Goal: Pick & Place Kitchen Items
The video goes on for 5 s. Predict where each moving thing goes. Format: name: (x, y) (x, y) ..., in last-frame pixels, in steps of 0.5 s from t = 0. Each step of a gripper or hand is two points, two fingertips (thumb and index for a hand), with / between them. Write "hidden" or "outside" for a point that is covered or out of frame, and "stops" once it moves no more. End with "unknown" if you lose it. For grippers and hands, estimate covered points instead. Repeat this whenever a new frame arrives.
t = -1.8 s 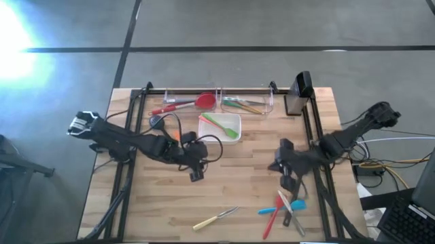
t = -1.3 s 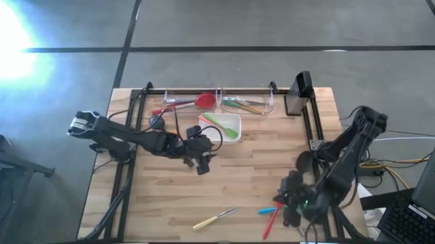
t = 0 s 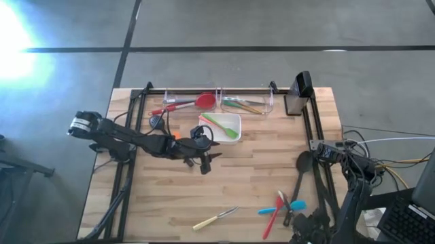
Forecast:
silver table knife: (292, 213) (292, 213) (292, 213) (292, 211) (293, 209) (286, 198) (270, 181) (263, 165) (258, 153) (256, 152) (254, 149)
robot's left gripper: (220, 144)/(222, 153) (220, 145)/(222, 154) (220, 145)/(222, 154) (220, 145)/(222, 154) (220, 145)/(222, 154) (220, 145)/(222, 154) (227, 145)/(229, 155) (241, 138)/(242, 148) (252, 136)/(254, 146) (255, 134)/(256, 137) (256, 134)/(256, 134)
robot's right gripper: (295, 231)/(302, 222) (294, 226)/(301, 218) (293, 221)/(299, 213) (295, 216)/(298, 213) (298, 216)/(298, 215) (285, 199)/(285, 198) (262, 174)/(262, 173) (254, 153)/(255, 152) (251, 147)/(252, 146) (249, 148)/(250, 147) (248, 144)/(249, 143)

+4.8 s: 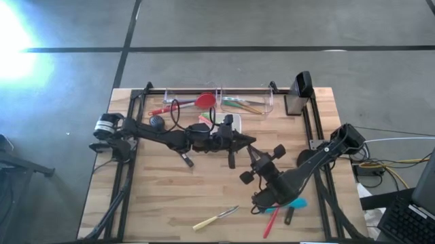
silver table knife: (254, 152) (254, 147) (255, 145) (255, 145) (255, 145) (254, 145) (253, 140) (246, 132) (226, 122) (219, 121) (224, 128)
hand on the right: outside outside outside outside (389, 80)/(391, 85) (273, 34)/(273, 39) (219, 33)/(222, 37) outside outside outside outside
robot's left gripper: (256, 137)/(256, 137) (255, 134)/(255, 136) (253, 133)/(253, 135) (252, 137)/(252, 139) (253, 137)/(253, 138) (254, 134)/(254, 139) (253, 130)/(253, 131) (249, 125)/(249, 125) (231, 127)/(231, 127) (221, 118)/(221, 119) (221, 138)/(221, 138)
robot's right gripper: (249, 147)/(250, 147) (249, 141)/(250, 140) (250, 140)/(251, 140) (250, 140)/(251, 139) (250, 140)/(251, 139) (249, 141)/(250, 140) (249, 136)/(250, 135) (248, 134)/(257, 127) (259, 147)/(266, 137) (254, 155)/(260, 145) (242, 150)/(244, 139)

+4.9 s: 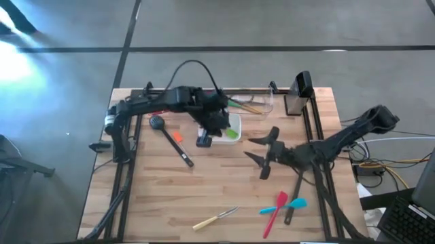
silver table knife: (223, 127) (227, 131) (230, 129) (234, 129) (234, 128) (235, 127) (235, 127) (235, 126) (238, 118) (239, 100) (246, 92)
robot's left gripper: (220, 135)/(220, 135) (219, 135)/(219, 135) (227, 127)/(227, 127) (232, 127)/(232, 127) (233, 127)/(233, 127) (233, 126)/(233, 126) (233, 126)/(233, 126) (233, 126)/(233, 126) (235, 115)/(235, 116) (238, 95)/(238, 99) (233, 80)/(234, 86)
robot's right gripper: (244, 151)/(248, 140) (236, 144)/(238, 132) (236, 137)/(237, 127) (236, 133)/(237, 125) (234, 128)/(235, 125) (235, 125)/(235, 125) (236, 127)/(236, 125) (236, 123)/(236, 123) (238, 112)/(238, 112) (243, 94)/(244, 94) (248, 83)/(248, 83)

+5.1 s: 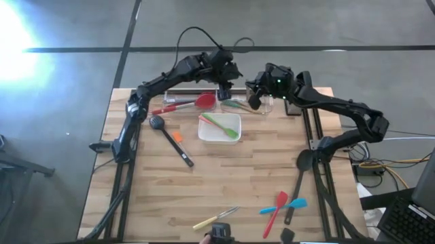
silver table knife: (247, 90) (235, 89) (232, 88) (237, 92) (247, 96) (247, 99) (247, 101) (246, 98) stops
robot's left gripper: (232, 78)/(233, 85) (225, 76)/(227, 82) (214, 76)/(217, 82) (213, 77)/(215, 84) (213, 78)/(215, 84) (214, 80)/(217, 86) (214, 80)/(217, 86) (214, 82)/(216, 88) (210, 88)/(212, 94) (203, 101)/(205, 107) (204, 110)/(205, 116)
robot's right gripper: (245, 84)/(245, 84) (234, 83)/(234, 83) (230, 79)/(230, 79) (235, 86)/(235, 85) (250, 97)/(250, 97) (254, 103)/(254, 102) (255, 105)/(256, 104) (253, 104)/(256, 99) (259, 104)/(261, 99) (267, 122)/(268, 117) (268, 151)/(268, 149)

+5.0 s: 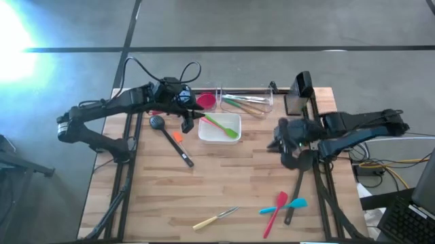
red silicone spatula: (276, 213) (276, 213) (276, 213) (276, 213) (276, 213) (277, 214) hidden (268, 178) (252, 147) (242, 131) (247, 124)
robot's left gripper: (204, 110)/(205, 116) (205, 115)/(206, 121) (206, 114)/(207, 120) (207, 113)/(208, 119) (208, 112)/(209, 118) (208, 113)/(209, 119) (208, 112)/(209, 118) (211, 114)/(212, 120) (222, 121)/(222, 127) (232, 127)/(231, 133) (241, 121)/(240, 128)
robot's right gripper: (268, 151)/(268, 149) (273, 186)/(272, 184) (279, 199)/(278, 197) (277, 214)/(276, 211) (277, 221)/(273, 214) (280, 219)/(277, 215) (282, 210)/(282, 210) (268, 172)/(268, 172) (253, 147)/(253, 147) (251, 134)/(251, 134) (246, 123)/(246, 123)

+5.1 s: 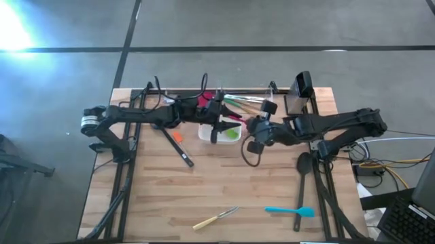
red silicone spatula: (247, 123) (250, 111) (247, 112) (247, 114) (246, 115) (244, 114) (243, 114) (238, 111) (230, 106) (220, 104) (215, 105)
robot's left gripper: (242, 119)/(241, 126) (241, 108)/(241, 116) (240, 105)/(240, 113) (240, 100)/(241, 108) (240, 104)/(240, 112) (247, 110)/(246, 118) (247, 113)/(247, 114) (247, 113)/(247, 114) (237, 100)/(238, 102) (219, 95)/(219, 96) (214, 97)/(214, 97)
robot's right gripper: (247, 120)/(247, 120) (242, 107)/(242, 107) (240, 110)/(240, 110) (240, 114)/(240, 114) (241, 113)/(241, 113) (241, 114)/(241, 113) (240, 114)/(241, 114) (249, 118)/(250, 113) (277, 123)/(281, 115) (279, 125)/(282, 118) (273, 127)/(276, 121)

